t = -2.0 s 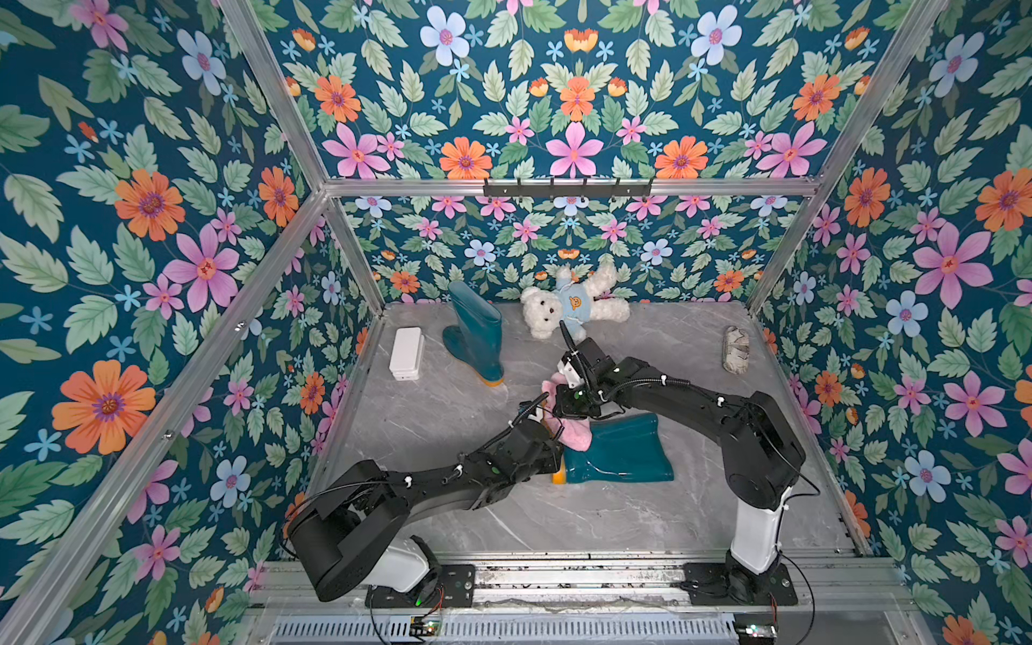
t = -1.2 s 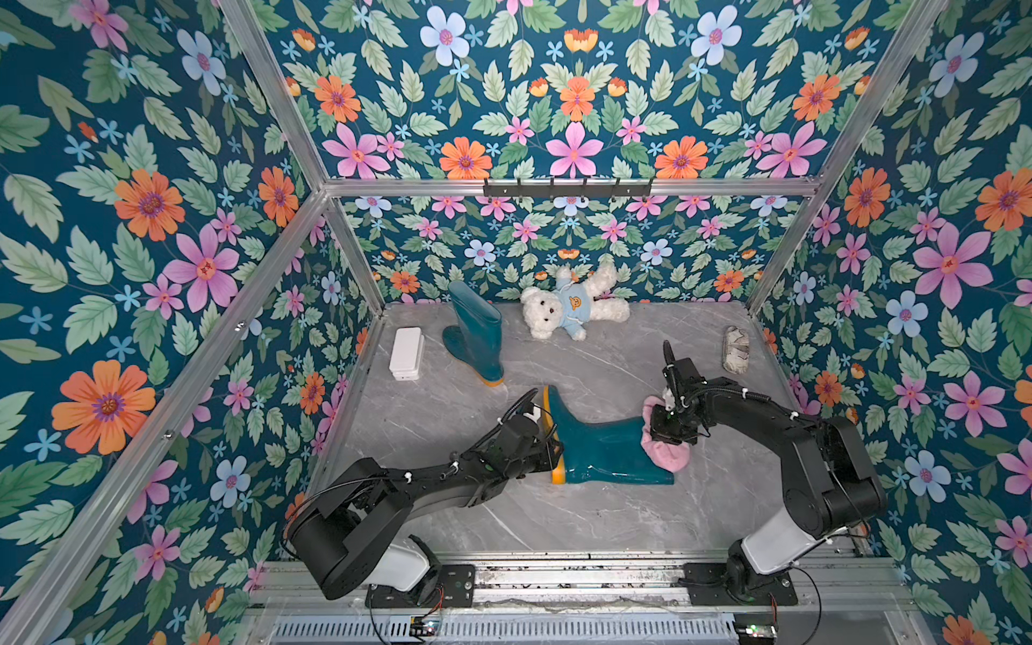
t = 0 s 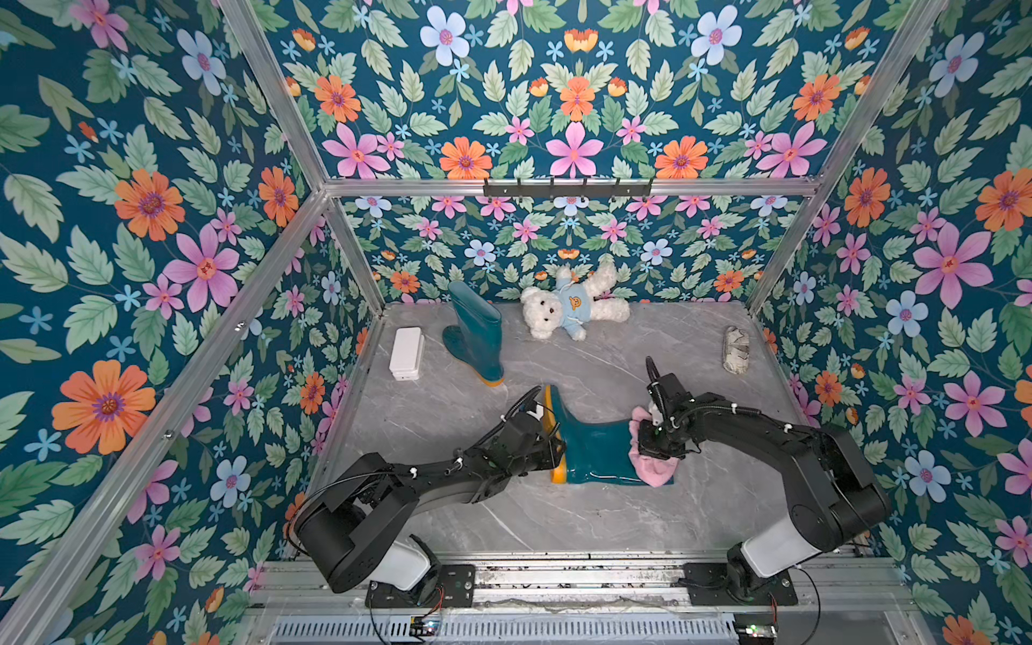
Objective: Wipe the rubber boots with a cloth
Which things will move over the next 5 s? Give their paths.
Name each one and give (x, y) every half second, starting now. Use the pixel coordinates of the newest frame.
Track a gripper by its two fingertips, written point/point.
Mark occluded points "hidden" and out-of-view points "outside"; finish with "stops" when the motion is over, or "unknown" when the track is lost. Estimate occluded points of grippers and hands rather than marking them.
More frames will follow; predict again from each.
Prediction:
pink cloth: (651, 450) (622, 448) (585, 466) (593, 468) (601, 471) (641, 478) (662, 480) (593, 466) (584, 445) (571, 414) (559, 379)
robot's right gripper: (642, 453)/(645, 453) (612, 439)/(616, 439) (578, 463)/(582, 463) (657, 457)/(660, 459) (568, 469)/(572, 468) (644, 475)/(647, 476) (654, 466)/(658, 467) (577, 463)/(580, 463) (567, 436)/(570, 436) (558, 405)/(562, 406) (548, 383)/(551, 383)

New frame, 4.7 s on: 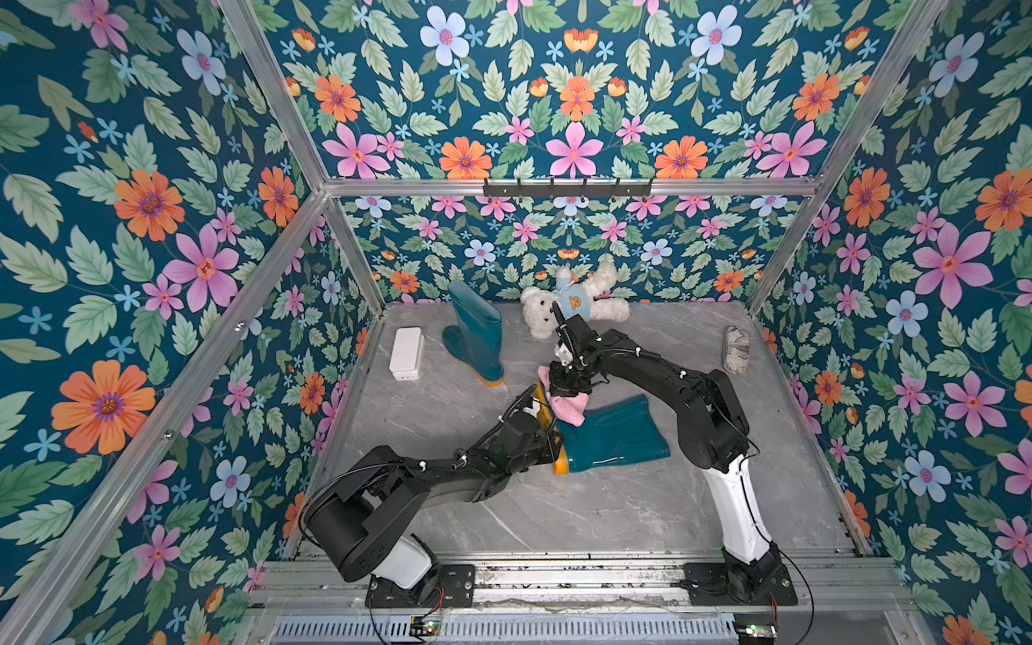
pink cloth: (563, 397) (556, 363) (571, 380) (591, 407) (596, 399) (578, 380) (569, 396) (571, 417) (598, 466) (657, 447) (702, 427)
robot's right gripper: (550, 392)/(553, 393) (551, 352)/(554, 353) (548, 379)/(551, 381) (586, 406)/(589, 407) (642, 407)/(645, 408) (572, 370)/(575, 371) (550, 393)/(554, 394) (561, 423)/(564, 423) (580, 466)/(583, 466) (643, 431)/(646, 432) (706, 414)/(709, 416)

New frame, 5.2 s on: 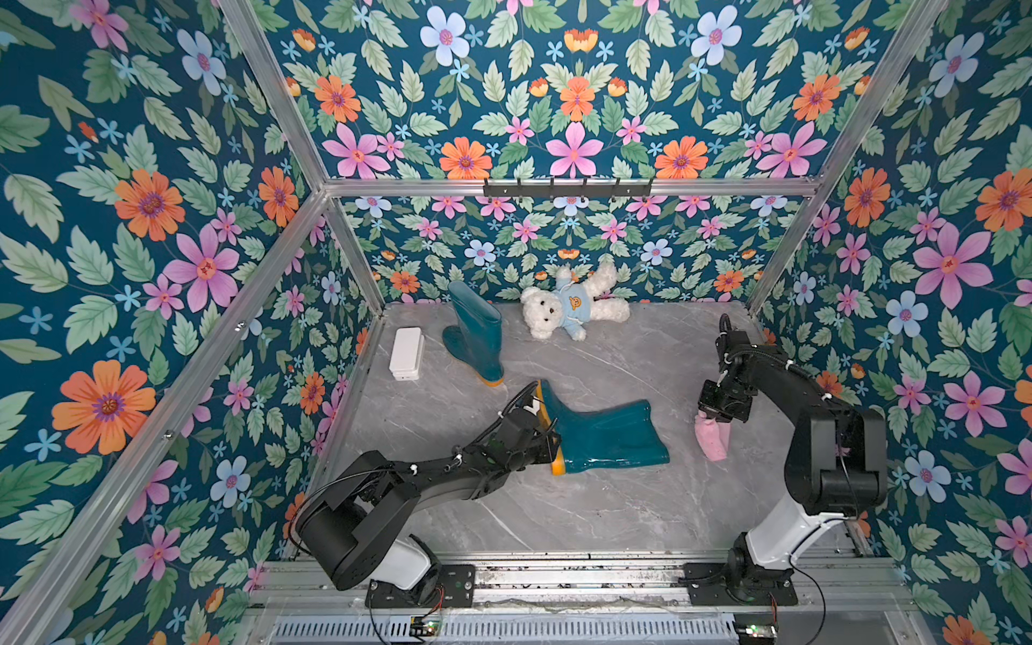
teal rubber boot: (598, 434) (598, 434) (598, 434) (586, 438) (584, 437) (583, 436) (582, 435) (582, 435) (579, 431) (569, 421) (586, 397)
robot's left gripper: (546, 443)/(558, 442) (547, 443)/(559, 441) (547, 443)/(559, 441) (521, 442)/(541, 441) (551, 429)/(574, 436) (618, 445)/(635, 464) (643, 465)/(655, 489) (643, 467)/(652, 488) (634, 463)/(636, 467) (630, 444)/(630, 445) (634, 385)/(634, 386)
robot's right gripper: (709, 418)/(713, 420) (696, 399)/(733, 413) (708, 375)/(750, 391) (704, 385)/(746, 403) (706, 389)/(745, 410) (719, 386)/(753, 414) (732, 381)/(760, 412) (738, 378)/(762, 411) stops

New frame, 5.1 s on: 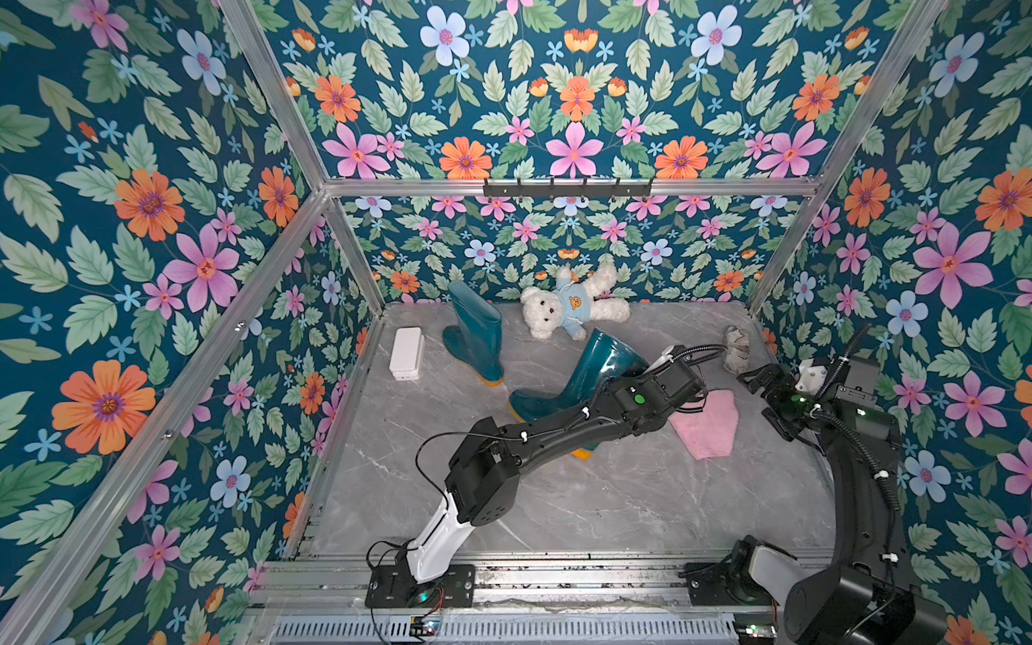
teal rubber boot: (590, 392) (597, 374) (618, 356) (618, 349) (607, 348) stops
robot's left gripper: (636, 373)/(637, 374) (639, 347)/(640, 348) (652, 334)/(653, 335) (652, 330)/(653, 331) (630, 329)/(631, 329) (626, 332)/(631, 335) (612, 322)/(642, 335) (579, 308)/(624, 320) (442, 346)/(496, 338) (399, 380)/(445, 364) (409, 399)/(448, 382)
robot's right gripper: (740, 376)/(763, 409) (739, 377)/(762, 410) (740, 377)/(763, 410) (739, 379)/(762, 412) (739, 379)/(762, 412) (739, 379)/(762, 412) (738, 379)/(761, 412) (739, 378)/(762, 411) (729, 386)/(751, 419) (710, 396)/(744, 416) (692, 407)/(731, 416)

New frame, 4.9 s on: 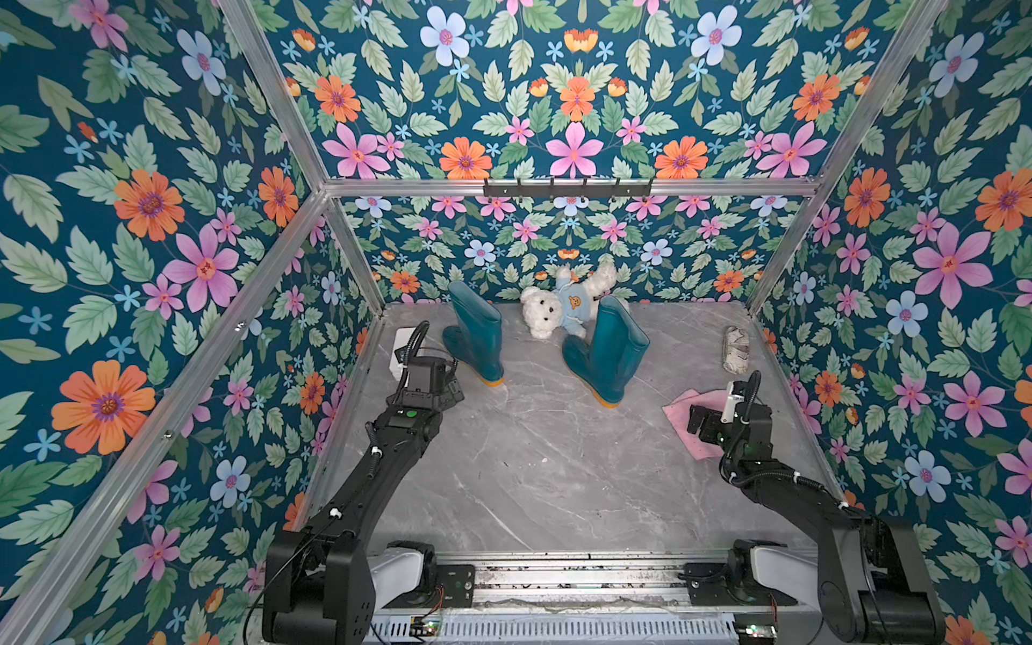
robot's left gripper: (409, 398)/(448, 381) (401, 401)/(440, 383) (380, 401)/(419, 382) (388, 407)/(426, 392) (396, 400)/(435, 389) stops

